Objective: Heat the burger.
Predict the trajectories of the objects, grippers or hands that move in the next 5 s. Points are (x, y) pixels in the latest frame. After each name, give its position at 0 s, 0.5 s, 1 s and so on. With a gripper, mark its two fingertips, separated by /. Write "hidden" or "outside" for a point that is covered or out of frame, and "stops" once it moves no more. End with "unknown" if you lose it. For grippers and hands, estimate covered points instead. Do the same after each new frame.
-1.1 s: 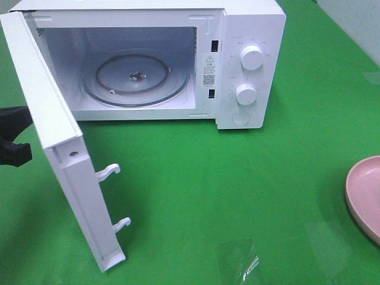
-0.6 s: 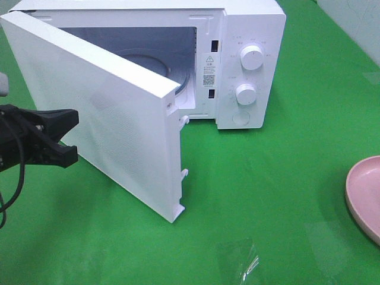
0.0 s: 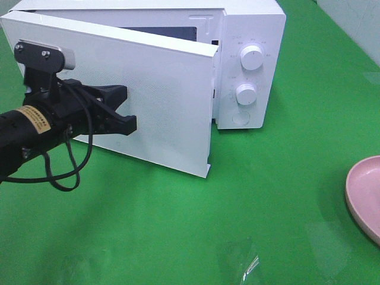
white microwave door: (113, 97) (120, 85) (123, 78) stops
left gripper: (126, 93)/(135, 124) (150, 75)/(164, 100) (165, 64)/(183, 86) (167, 63)/(186, 80) (148, 82)/(174, 95) (107, 135)/(151, 152) (66, 187)/(128, 208) outside outside outside outside

